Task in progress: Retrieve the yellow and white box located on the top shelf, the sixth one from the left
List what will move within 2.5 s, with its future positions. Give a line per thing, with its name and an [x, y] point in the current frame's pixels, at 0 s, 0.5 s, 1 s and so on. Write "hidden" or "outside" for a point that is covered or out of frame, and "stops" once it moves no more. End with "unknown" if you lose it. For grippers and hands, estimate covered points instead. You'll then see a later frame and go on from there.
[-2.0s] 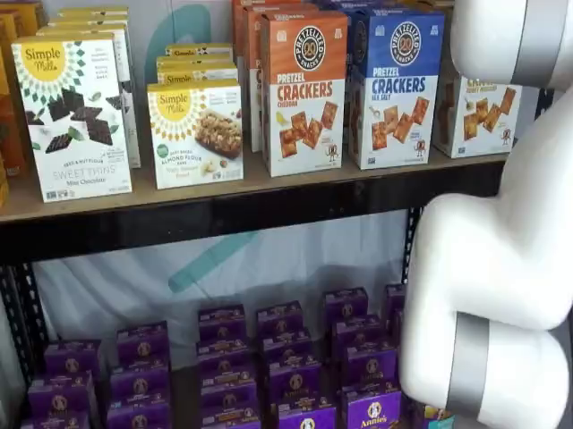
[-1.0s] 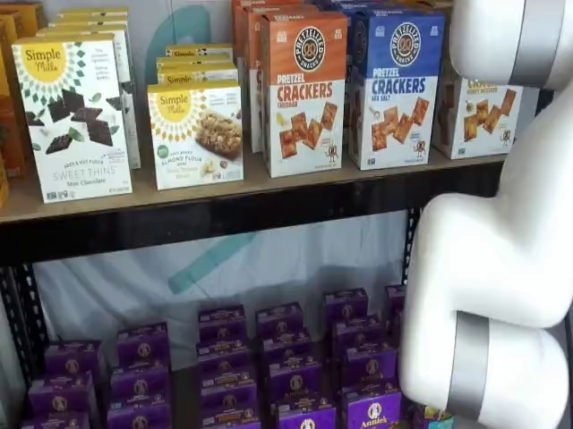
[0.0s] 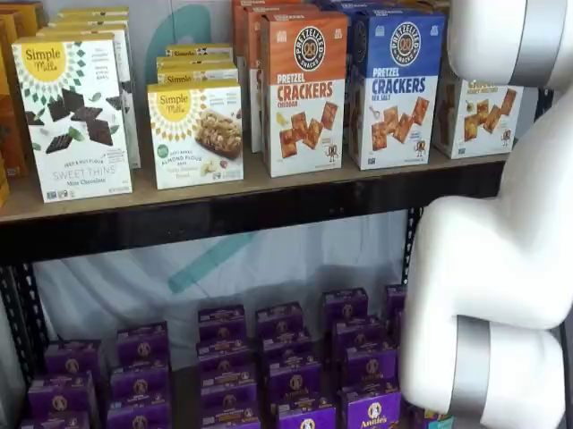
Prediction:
yellow and white pretzel crackers box: [482, 83] [482, 83] [481, 81] [489, 83] [494, 91] [497, 104]

